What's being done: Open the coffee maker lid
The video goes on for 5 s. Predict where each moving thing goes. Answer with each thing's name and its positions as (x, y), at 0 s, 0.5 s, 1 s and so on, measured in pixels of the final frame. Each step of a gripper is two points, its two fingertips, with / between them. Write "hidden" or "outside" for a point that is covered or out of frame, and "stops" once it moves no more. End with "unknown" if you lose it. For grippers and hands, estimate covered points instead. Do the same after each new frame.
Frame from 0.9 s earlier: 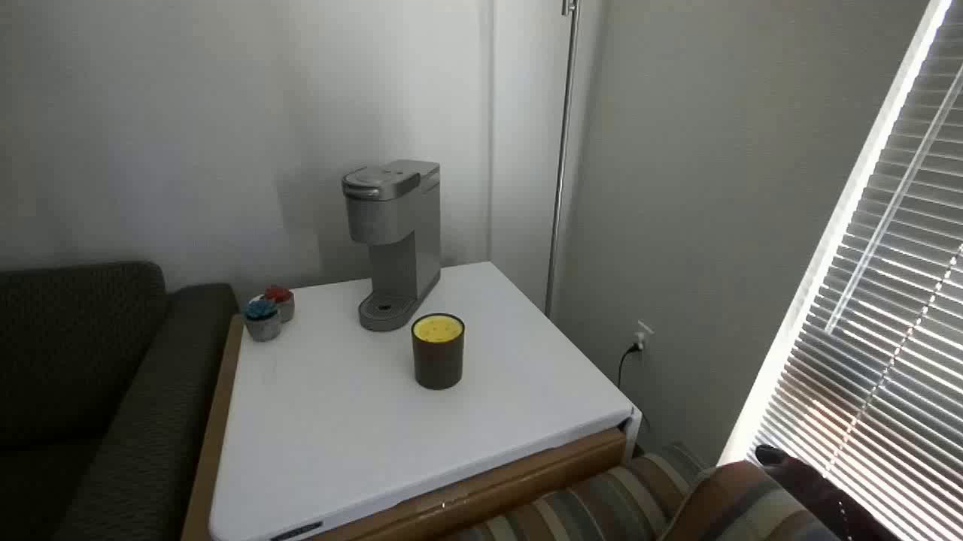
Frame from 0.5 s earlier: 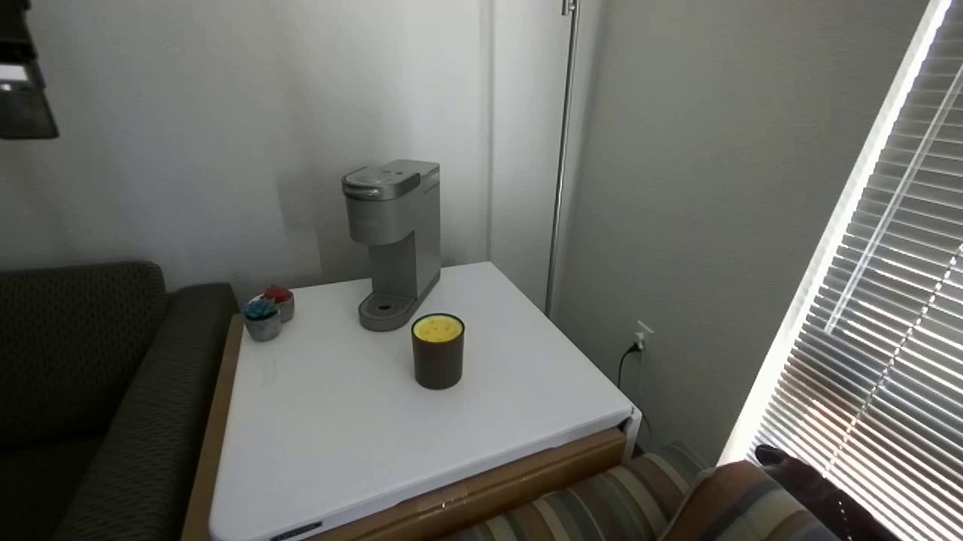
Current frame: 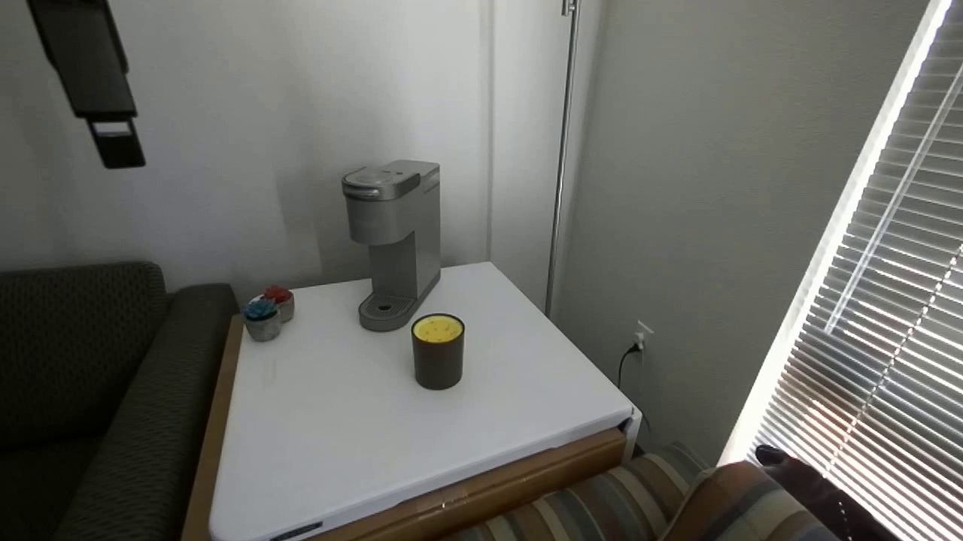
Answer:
gripper: (133, 162)/(110, 109) (212, 174)/(188, 126) (290, 245)/(266, 204) (303, 242)/(279, 203) (361, 228)/(336, 193) (409, 214)/(387, 182) (404, 200)/(386, 169) (338, 236)/(325, 202) (356, 249)/(344, 217) (368, 241)/(362, 226) (388, 219)/(388, 218)

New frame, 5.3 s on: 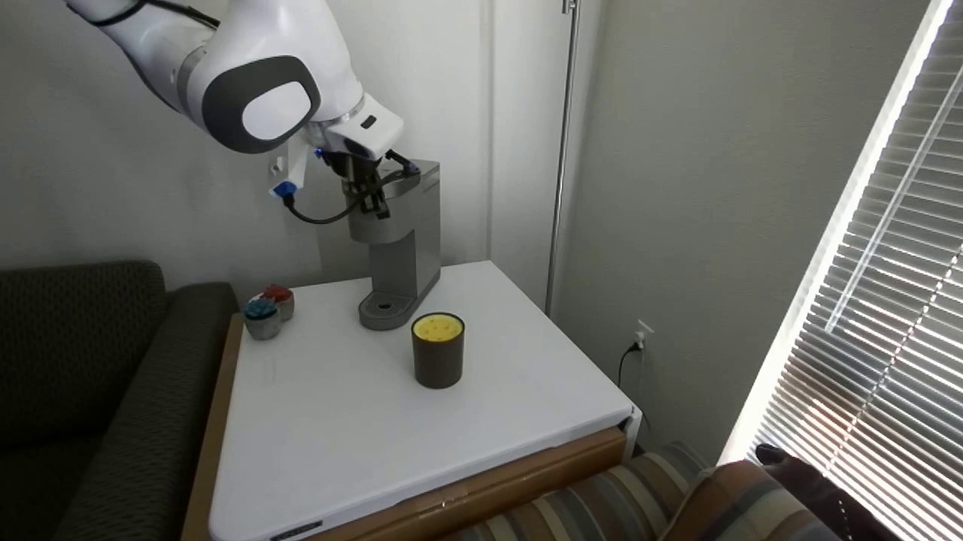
grey coffee maker lid: (381, 182) (382, 182) (384, 177) (385, 172) (385, 165) (385, 158) stops
gripper: (384, 217)/(384, 217) (375, 207)/(374, 207) (378, 203)/(378, 203) (386, 172)/(386, 171) (387, 157)/(387, 156) (389, 131)/(389, 131) (381, 107)/(381, 107) (376, 96)/(376, 96) (369, 73)/(360, 60) (366, 36)/(336, 3) (371, 24)/outside

